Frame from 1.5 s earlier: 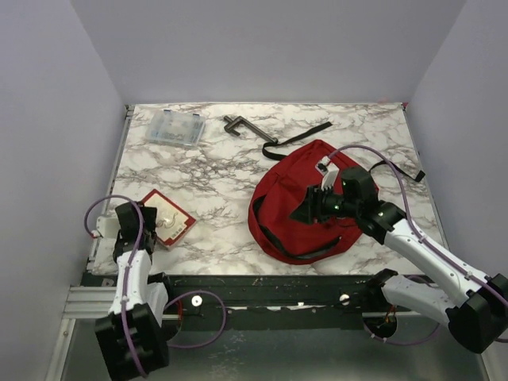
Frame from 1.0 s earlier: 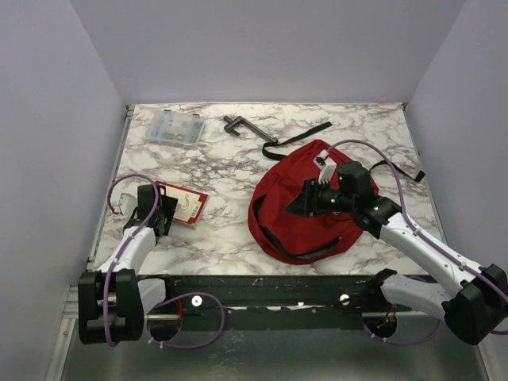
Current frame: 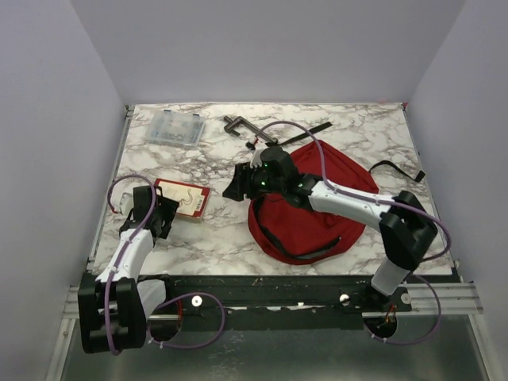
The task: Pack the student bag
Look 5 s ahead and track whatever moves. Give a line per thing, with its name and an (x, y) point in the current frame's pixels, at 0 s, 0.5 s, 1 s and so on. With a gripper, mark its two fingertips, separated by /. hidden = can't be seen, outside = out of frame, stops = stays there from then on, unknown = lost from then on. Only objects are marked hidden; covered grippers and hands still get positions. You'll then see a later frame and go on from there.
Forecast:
paperback book: (181, 199) (183, 199) (185, 199) (191, 200) (193, 203) (193, 206) (204, 195) (223, 174) (253, 180) (260, 195) (262, 208)
robot's left gripper: (169, 223)/(176, 205) (173, 223)/(180, 205) (182, 218)/(186, 211) (187, 214)/(187, 214) (188, 215)/(188, 215) (187, 214)/(187, 214) (187, 207)/(188, 205) (169, 165)/(179, 160) (200, 182)/(214, 181) (226, 192)/(233, 201) (247, 214)/(246, 220)
robot's right gripper: (223, 195)/(235, 191) (195, 183)/(205, 182) (206, 198)/(212, 196) (212, 205)/(220, 203) (202, 224)/(216, 205) (197, 231)/(208, 209) (205, 213)/(205, 213) (234, 189)/(236, 188) (279, 188)/(280, 188) (285, 202)/(284, 202) (291, 215)/(290, 214)

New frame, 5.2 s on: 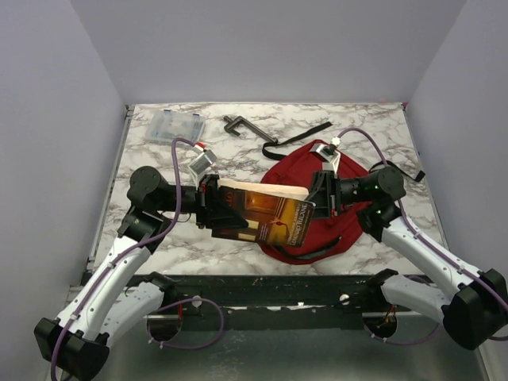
paperback book: (264, 212) (231, 201) (206, 194) (215, 199) (222, 203) (238, 214) (264, 221) (288, 202) (300, 190) hidden hidden
robot's left gripper: (250, 220)/(249, 221) (228, 185)/(230, 186) (204, 197)/(206, 197) (213, 202)/(215, 201) (217, 201)/(219, 201) (228, 217)/(229, 216) (253, 231)/(253, 229) (285, 203)/(286, 201) (306, 188)/(307, 186) (307, 196)/(314, 180) (300, 204)/(306, 196)
robot's right gripper: (291, 215)/(290, 215) (301, 187)/(316, 186) (271, 238)/(290, 229) (281, 238)/(298, 228) (284, 224)/(284, 224) (299, 189)/(299, 189) (292, 181)/(292, 181) (292, 181)/(292, 181) (292, 188)/(292, 188) (296, 188)/(296, 188) (300, 191)/(300, 191)

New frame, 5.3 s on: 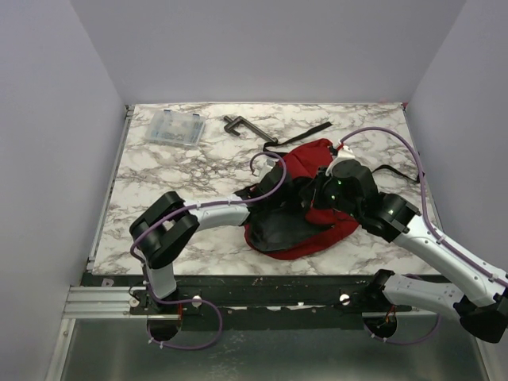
red backpack: (309, 201) (310, 199) (310, 199) (310, 199) (310, 199) (310, 199) (307, 200) (294, 203) (295, 205) stops
robot's left gripper: (312, 195)/(313, 194) (317, 205)/(324, 197) (293, 217)/(310, 205) (263, 220)/(280, 215) (251, 209)/(268, 209) (270, 223)/(285, 225) (269, 202)/(269, 202) (265, 197)/(265, 197) (286, 221)/(286, 221) (234, 194)/(253, 198) (233, 176)/(247, 174)
robot's right gripper: (301, 192)/(301, 192) (300, 195)/(300, 195) (302, 194)/(302, 194) (295, 202)/(296, 202) (275, 221)/(296, 219) (316, 217)/(337, 228) (319, 209)/(340, 218) (301, 206)/(321, 209) (296, 196)/(317, 200) (260, 208)/(279, 206) (259, 241)/(274, 238)

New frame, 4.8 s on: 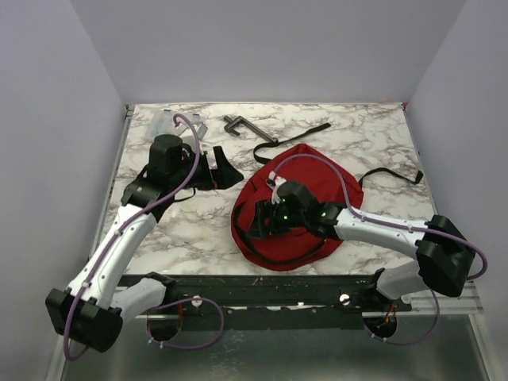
robot's left gripper: (221, 176)/(243, 176) (240, 177)/(252, 174) (249, 179)/(258, 177) (254, 181)/(254, 181) (243, 193)/(243, 193) (239, 218)/(239, 218) (242, 216)/(242, 216) (240, 218)/(240, 218) (239, 226)/(239, 226) stops
robot's right gripper: (248, 233)/(264, 230) (268, 210)/(283, 209) (276, 203)/(292, 203) (270, 195)/(285, 196) (275, 187)/(288, 188) (273, 181)/(289, 180) (257, 201)/(275, 200) (247, 234)/(258, 229) (248, 229)/(255, 226) (241, 232)/(252, 211) (231, 244)/(235, 220)

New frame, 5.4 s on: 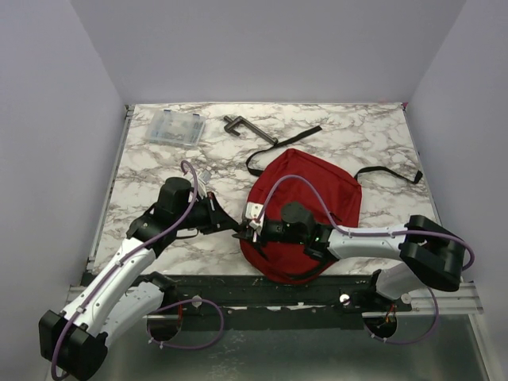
red backpack: (300, 215) (300, 216) (300, 216) (299, 214) (296, 211) (294, 212) (293, 213) (284, 210) (279, 210) (277, 211) (270, 209)
robot's left gripper: (238, 224)/(238, 224) (228, 217)/(243, 213) (233, 218)/(247, 208) (258, 222)/(258, 222) (245, 205)/(245, 205) (214, 209)/(232, 206) (233, 235)/(243, 227) (226, 212)/(226, 212) (208, 216)/(217, 212) (219, 252)/(231, 237) (216, 223)/(216, 223)
robot's right gripper: (232, 235)/(233, 230) (232, 231)/(232, 231) (234, 235)/(234, 235) (236, 235)/(236, 235) (243, 252)/(243, 252) (235, 253)/(235, 253) (238, 250)/(238, 250) (238, 258)/(238, 258) (251, 271)/(251, 271) (243, 266)/(243, 266) (245, 266)/(245, 266)

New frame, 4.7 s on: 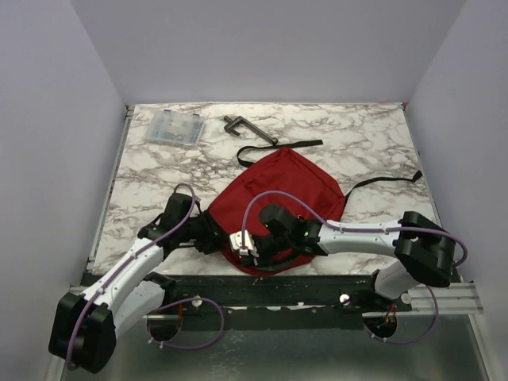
red backpack: (276, 211) (265, 208) (247, 207) (229, 207) (202, 211) (181, 211) (208, 203) (296, 171) (297, 199) (290, 208) (289, 210)
robot's left gripper: (228, 244)/(233, 239) (204, 225)/(204, 225) (198, 215)/(198, 215) (180, 201)/(180, 201) (172, 173)/(172, 173) (170, 158)/(170, 158) (202, 148)/(202, 148) (299, 118)/(299, 118) (249, 174)/(249, 174) (205, 200)/(226, 194) (227, 224)/(233, 218)
robot's right gripper: (241, 265)/(241, 265) (259, 259)/(259, 259) (256, 249)/(256, 249) (245, 243)/(245, 243) (223, 246)/(223, 246) (215, 235)/(215, 235) (240, 216)/(240, 216) (291, 197)/(291, 197) (255, 238)/(255, 238) (241, 245)/(241, 245) (240, 248)/(240, 248)

